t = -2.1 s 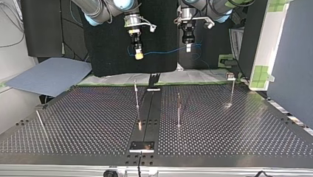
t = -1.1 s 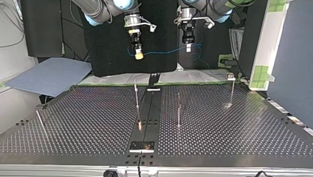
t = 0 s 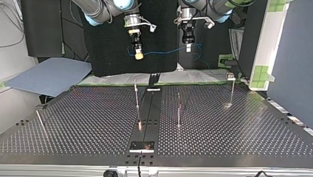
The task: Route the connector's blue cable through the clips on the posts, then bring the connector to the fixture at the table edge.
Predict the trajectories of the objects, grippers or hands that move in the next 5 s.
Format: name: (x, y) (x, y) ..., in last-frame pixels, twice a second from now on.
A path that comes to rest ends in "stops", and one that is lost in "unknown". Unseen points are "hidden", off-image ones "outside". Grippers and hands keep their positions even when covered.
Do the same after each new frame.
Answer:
robot's right gripper: (140, 56) (140, 56) (140, 56) (140, 56) (140, 56) (140, 56) (140, 56) (140, 56) (140, 56) (143, 50) (139, 53)

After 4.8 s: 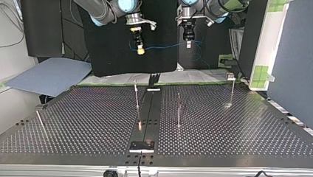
blue cable with connector: (176, 46) (175, 47) (174, 49) (176, 56) (173, 66) (171, 74) (170, 80) (171, 86) (171, 92) (171, 94) (171, 95)
robot's left gripper: (189, 47) (189, 47) (189, 53) (194, 59) (196, 68) (197, 79) (196, 84) (198, 92) (197, 102) (200, 106) (200, 111)
robot's right gripper: (141, 51) (138, 52) (138, 51) (137, 61) (131, 71) (127, 78) (125, 84) (123, 88) (122, 91) (120, 93) (118, 96)

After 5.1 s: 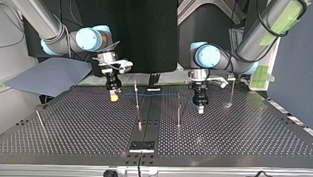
blue cable with connector: (171, 95) (171, 100) stops
robot's left gripper: (201, 113) (202, 117) (201, 122) (201, 121) (201, 119) (200, 111) (196, 96) (191, 90) (187, 91) (186, 90) (182, 89)
robot's right gripper: (117, 96) (115, 100) (118, 106) (119, 110) (119, 110) (120, 109) stops

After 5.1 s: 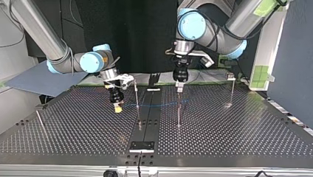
robot's left gripper: (179, 89) (166, 89) (159, 86) (162, 90) (160, 93) (159, 99) (160, 105) (161, 107) (165, 107) (161, 109) (163, 110)

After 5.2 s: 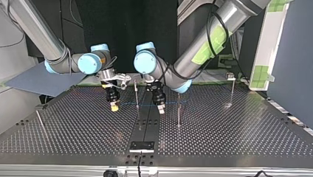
blue cable with connector: (170, 102) (170, 102) (170, 101) (170, 96) (170, 91) (170, 88) (169, 85) (169, 83) (168, 83) (167, 84) (166, 85)
robot's left gripper: (162, 110) (161, 110) (162, 108) (159, 97) (158, 89) (158, 82) (157, 78) (156, 75) (155, 76) (152, 80) (152, 82)
robot's right gripper: (117, 106) (117, 106) (117, 105) (118, 94) (116, 92) (120, 83) (120, 78) (117, 77) (114, 77) (113, 79) (110, 81)

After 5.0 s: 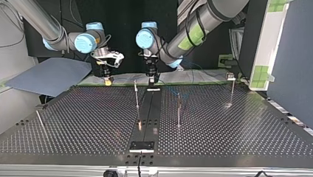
blue cable with connector: (166, 85) (163, 87) (162, 87) (162, 87) (161, 88) (161, 89) (161, 90) stops
robot's left gripper: (152, 82) (150, 85) (150, 88) (150, 90) (150, 91) (151, 98) (154, 100) (152, 102) (153, 101) (152, 101) (151, 98)
robot's right gripper: (110, 81) (107, 82) (103, 83) (102, 84) (101, 84) (98, 86) (103, 89) (102, 96) (102, 97) (104, 96) (105, 95)

